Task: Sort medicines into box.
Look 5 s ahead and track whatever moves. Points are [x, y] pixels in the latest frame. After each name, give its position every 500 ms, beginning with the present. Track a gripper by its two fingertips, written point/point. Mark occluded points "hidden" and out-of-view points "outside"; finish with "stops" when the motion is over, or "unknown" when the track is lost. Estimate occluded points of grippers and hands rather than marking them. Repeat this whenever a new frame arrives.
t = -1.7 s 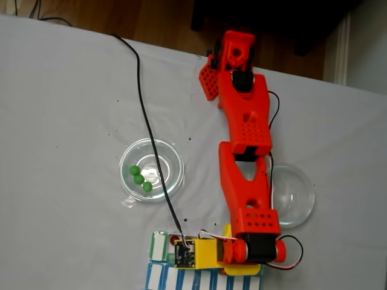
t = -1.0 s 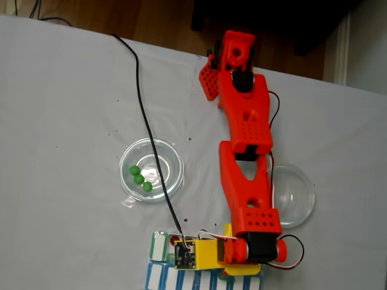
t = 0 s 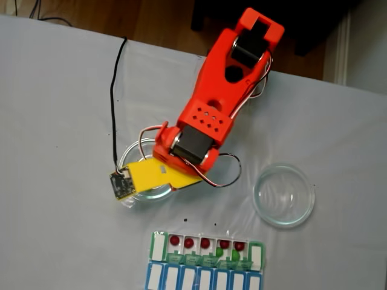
red robot gripper: [176, 184]/[173, 174] [166, 187]/[166, 176] [155, 190]/[158, 178] [147, 190]/[151, 177] [146, 191]/[150, 178] [145, 192]/[149, 179] [145, 192]/[148, 179] [146, 192]/[148, 179] [147, 192]/[149, 180] stops

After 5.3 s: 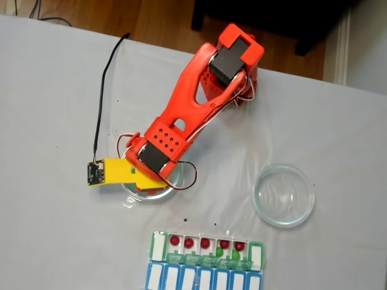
red robot gripper: [150, 192]/[149, 180] [150, 192]/[148, 180] [149, 191]/[147, 180] [149, 191]/[146, 181] [149, 190]/[147, 180] [150, 187]/[148, 178] [158, 184]/[157, 175] [181, 198]/[180, 189] [199, 235]/[198, 226] [203, 245]/[202, 236] [205, 247]/[205, 238]

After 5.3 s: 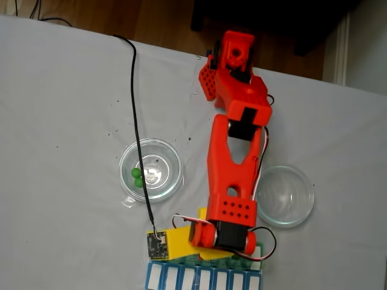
red robot gripper: [206, 247]/[206, 238] [208, 249]/[208, 240] [210, 250]/[210, 241] [210, 252]/[210, 243] [208, 254]/[208, 245] [207, 255]/[207, 246] [207, 254]/[207, 245] [207, 254]/[207, 242] [207, 245]/[205, 233] [184, 216]/[183, 205] [153, 194]/[156, 183]

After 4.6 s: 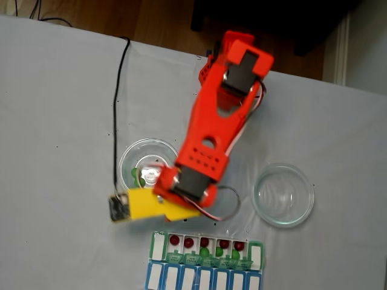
red robot gripper: [178, 210]/[177, 199] [147, 190]/[151, 179] [135, 183]/[142, 173] [134, 179]/[144, 170] [133, 177]/[143, 169] [131, 177]/[141, 168] [130, 180]/[141, 170] [132, 184]/[143, 173] [135, 187]/[145, 176] [139, 191]/[147, 179] [142, 192]/[148, 180]

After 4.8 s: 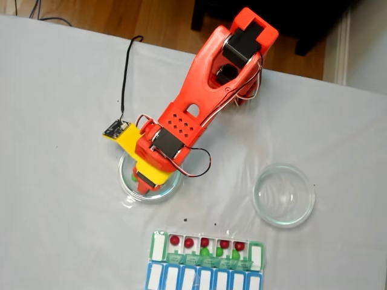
red robot gripper: [142, 192]/[148, 180] [142, 192]/[148, 181] [143, 192]/[149, 182] [146, 193]/[151, 183] [151, 193]/[155, 183] [154, 193]/[157, 183] [157, 193]/[159, 183] [163, 192]/[165, 182] stops

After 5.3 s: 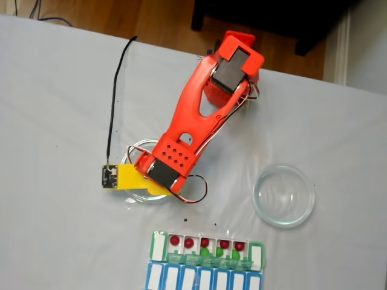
red robot gripper: [161, 189]/[162, 180] [147, 193]/[148, 184] [176, 215]/[177, 206] [193, 232]/[193, 223] [193, 242]/[193, 233] [192, 253]/[193, 244] [191, 257]/[192, 248] [191, 257]/[192, 248] [191, 258]/[191, 246] [186, 250]/[186, 237] [178, 234]/[177, 222]

